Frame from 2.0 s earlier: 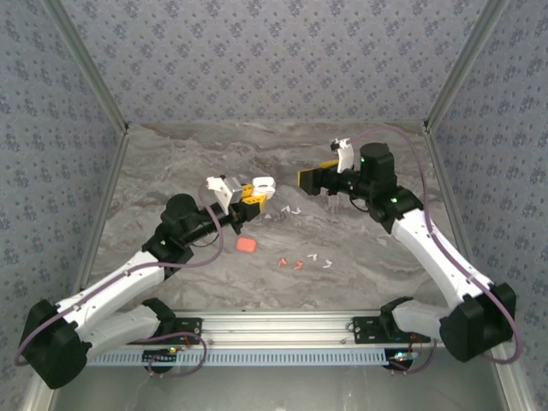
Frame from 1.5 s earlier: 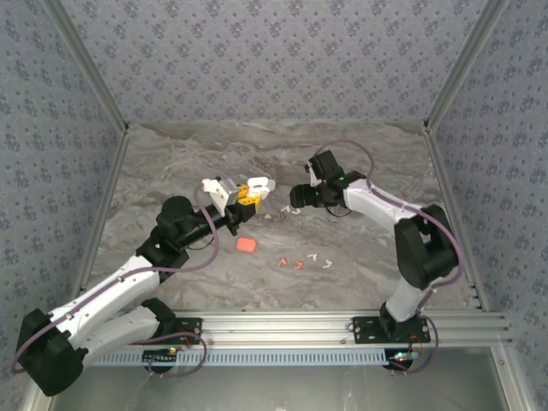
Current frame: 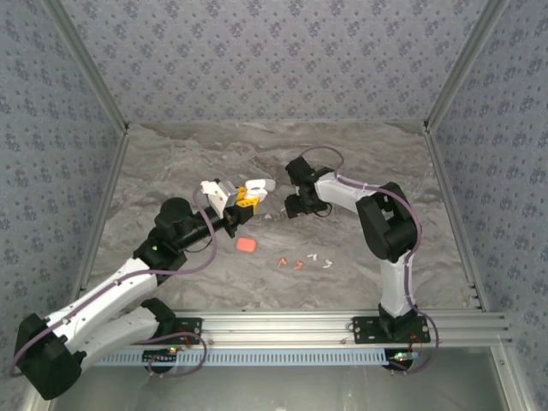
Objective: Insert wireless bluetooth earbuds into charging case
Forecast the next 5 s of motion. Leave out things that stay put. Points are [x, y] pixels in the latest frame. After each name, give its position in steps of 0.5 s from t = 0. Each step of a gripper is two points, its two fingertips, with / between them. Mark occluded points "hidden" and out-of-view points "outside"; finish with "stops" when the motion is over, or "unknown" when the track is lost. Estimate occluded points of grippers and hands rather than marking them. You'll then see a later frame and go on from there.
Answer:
white charging case: [255, 190] [255, 190] [255, 190] [255, 190] [255, 190] [260, 190] [269, 191] [283, 185] [285, 182] [285, 178] [285, 176]
robot's left gripper: [253, 192]/[257, 197] [253, 192]/[257, 197] [253, 192]/[257, 197] [253, 193]/[256, 197] [252, 193]/[256, 197] [256, 193]/[260, 197] [269, 194]/[272, 197] [282, 186]/[285, 190] [285, 183]/[287, 186] [287, 180]/[290, 184] [287, 178]/[290, 182]
robot's right gripper: [293, 210]/[312, 205] [299, 215]/[314, 210] [296, 206]/[311, 202] [294, 209]/[306, 205] [296, 208]/[303, 205] [299, 203]/[305, 200] [306, 177]/[313, 175] [303, 161]/[310, 158] [295, 165]/[301, 161] [293, 168]/[300, 164] [292, 169]/[298, 165]

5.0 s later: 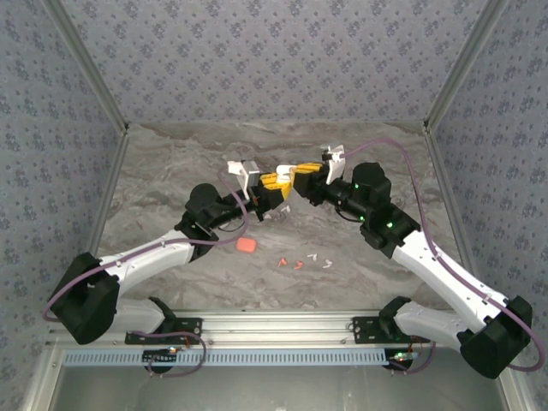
white charging case: [285, 176] [287, 176] [277, 177] [261, 179] [254, 182] [254, 182] [254, 183] [257, 185] [264, 188] [268, 192] [269, 194]
white earbud: [291, 173] [292, 175] [282, 177] [266, 179] [259, 182] [259, 182] [259, 183] [262, 185] [269, 189] [273, 192] hidden
white earbud: [285, 209] [285, 209] [285, 209] [285, 209] [285, 209] hidden hidden hidden hidden [280, 186] [268, 190]
robot's left gripper: [287, 178]/[290, 182] [288, 178]/[291, 181] [282, 177]/[285, 181] [258, 182]/[262, 186] [252, 185]/[257, 189] [252, 185]/[257, 189] [252, 186]/[256, 190] [253, 187]/[258, 191] [263, 190]/[266, 194] [269, 196]/[272, 200] [271, 197]/[274, 201]
robot's right gripper: [292, 169]/[298, 165] [289, 172]/[302, 165] [309, 164]/[328, 158] [298, 193]/[315, 193] [287, 199]/[298, 198] [284, 204]/[293, 203] [283, 205]/[289, 204] [288, 191]/[293, 190] [298, 172]/[304, 168] [280, 183]/[285, 176] [272, 187]/[276, 180]

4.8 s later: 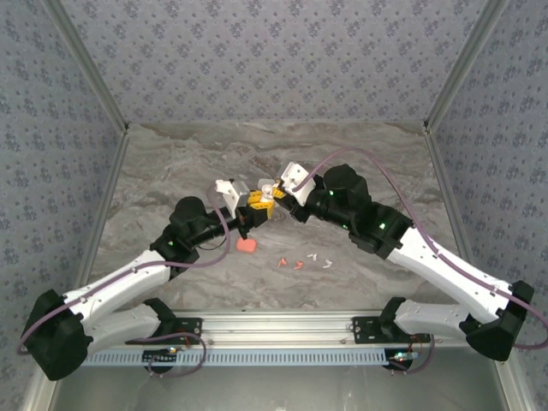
robot's right gripper: [273, 186]/[278, 179] [270, 185]/[274, 178] [267, 187]/[271, 180] [266, 192]/[270, 185] [266, 196]/[277, 178] [285, 185]/[300, 162] [270, 202]/[277, 182] [273, 203]/[280, 184] [278, 198]/[292, 177] [304, 185]/[331, 165] [299, 188]/[324, 170]

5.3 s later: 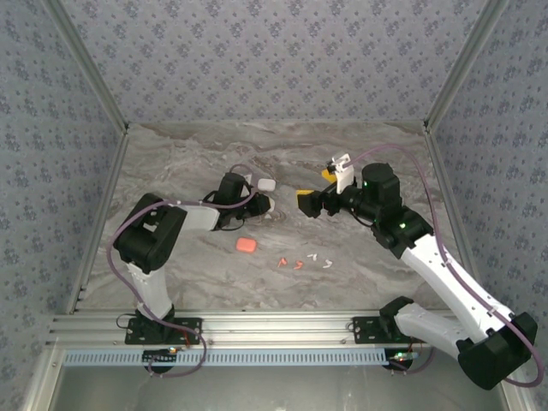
orange charging case: [246, 245] [246, 245] [246, 245] [246, 245] hidden [246, 245] [258, 221] [266, 197] hidden hidden [269, 184]
robot's left gripper: [267, 203]/[271, 202] [257, 204]/[271, 200] [226, 180]/[249, 176] [181, 193]/[204, 181] [179, 199]/[202, 185] [180, 199]/[202, 186] [195, 193]/[213, 185] [234, 180]/[246, 184] [257, 188]/[264, 193] [264, 190]/[268, 192] [266, 189]/[268, 190]
robot's right gripper: [297, 189]/[322, 171] [296, 189]/[322, 173] [272, 217]/[295, 197] [246, 244]/[263, 221] [240, 257]/[250, 236] [242, 255]/[248, 242] [259, 234]/[265, 223] [268, 194]/[275, 181] [267, 193]/[273, 180] [266, 194]/[272, 181] [266, 197]/[278, 174]

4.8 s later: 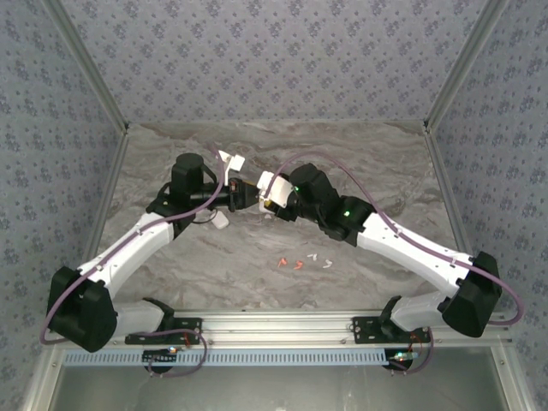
orange charging case: hidden [270, 184] [271, 183] [268, 183] [260, 184] [252, 185] [247, 184] [244, 183] [244, 184] [246, 186] [253, 191]
robot's left gripper: [266, 190]/[268, 191] [263, 183]/[265, 185] [268, 182]/[270, 185] [268, 182]/[270, 185] [272, 189]/[274, 192] [255, 190]/[258, 193] [240, 188]/[244, 191] [241, 189]/[245, 192] [241, 190]/[245, 192] [241, 190]/[244, 193] [246, 195]/[250, 198]
robot's right gripper: [266, 194]/[273, 180] [288, 186]/[308, 161] [281, 185]/[296, 167] [280, 181]/[294, 167] [282, 171]/[295, 159] [294, 181]/[309, 172] [295, 241]/[310, 239] [295, 257]/[306, 256] [295, 265]/[304, 263] [294, 261]/[299, 260] [299, 224]/[304, 220]

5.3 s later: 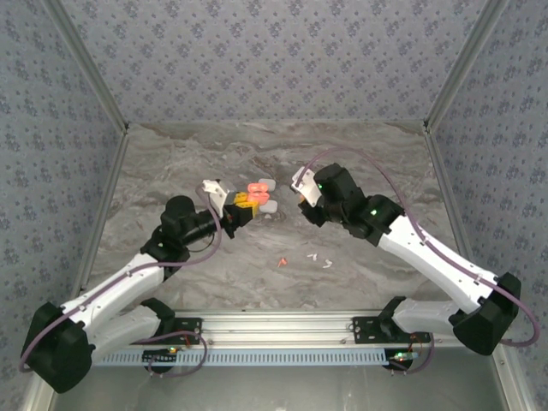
orange charging case: [258, 193] [267, 196] [269, 197] [270, 198] [270, 198] [271, 197] [255, 189] [241, 186] stops
orange earbud: [301, 199] [283, 194] [279, 195] [277, 197] [276, 199] [276, 198] [260, 189] [246, 186] stops
robot's left gripper: [254, 198]/[257, 201] [264, 199]/[267, 203] [267, 201]/[269, 204] [267, 201]/[269, 204] [268, 201]/[270, 205] [268, 201]/[270, 205] [253, 192]/[256, 195] [236, 191]/[240, 194] stops
robot's right gripper: [302, 198]/[306, 193] [288, 183]/[292, 176] [280, 187]/[283, 180] [281, 191]/[284, 184] [280, 196]/[282, 189] [278, 201]/[283, 186] [295, 188]/[307, 173] [282, 238]/[294, 230] [276, 258]/[285, 251] [277, 260]/[284, 255] [279, 259]/[283, 256]

